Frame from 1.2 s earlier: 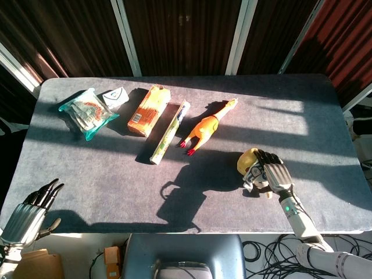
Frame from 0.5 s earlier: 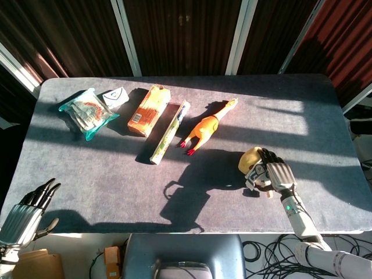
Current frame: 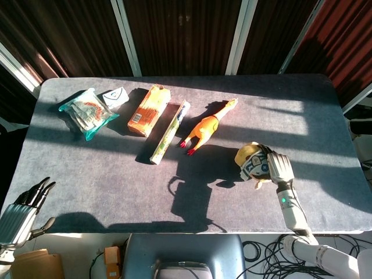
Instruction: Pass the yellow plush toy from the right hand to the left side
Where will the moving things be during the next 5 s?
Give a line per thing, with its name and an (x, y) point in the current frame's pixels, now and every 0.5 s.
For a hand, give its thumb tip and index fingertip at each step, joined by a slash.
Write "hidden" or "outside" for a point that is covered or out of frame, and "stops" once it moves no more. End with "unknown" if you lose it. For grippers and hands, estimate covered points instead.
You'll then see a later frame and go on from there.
yellow plush toy: (255, 163) (206, 168) (177, 175) (173, 180) (172, 182) (172, 181) (172, 181) (178, 180) (184, 179) (170, 174) (128, 168)
left robot hand: (54, 218)/(55, 183) (54, 218)/(55, 183) (54, 220)/(56, 185) (56, 221)/(59, 186) (58, 222)/(62, 187) (76, 216)/(84, 184) (115, 206)/(135, 179) (151, 200)/(168, 173) (170, 196)/(181, 169) (156, 190)/(163, 165) (113, 185)/(119, 156)
right robot hand: (256, 177)/(257, 145) (207, 183)/(205, 150) (180, 190)/(172, 158) (179, 195)/(167, 158) (191, 194)/(180, 156) (279, 197)/(275, 159) (301, 208)/(299, 166) (305, 208)/(306, 166) (305, 209)/(305, 167) (304, 210)/(304, 168) (301, 211)/(300, 169)

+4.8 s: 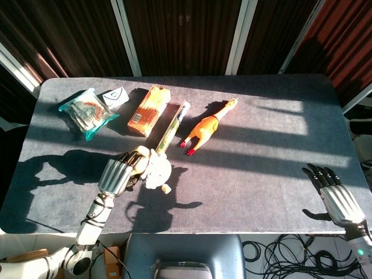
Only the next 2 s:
yellow plush toy: (151, 167) (93, 170) (87, 182) (82, 186) (80, 192)
left robot hand: (136, 185)/(144, 156) (79, 185)/(82, 158) (77, 196)/(80, 167) (68, 199)/(69, 165) (58, 202)/(56, 169)
right robot hand: (303, 210)/(302, 169) (299, 212)/(297, 171) (297, 214)/(294, 173) stops

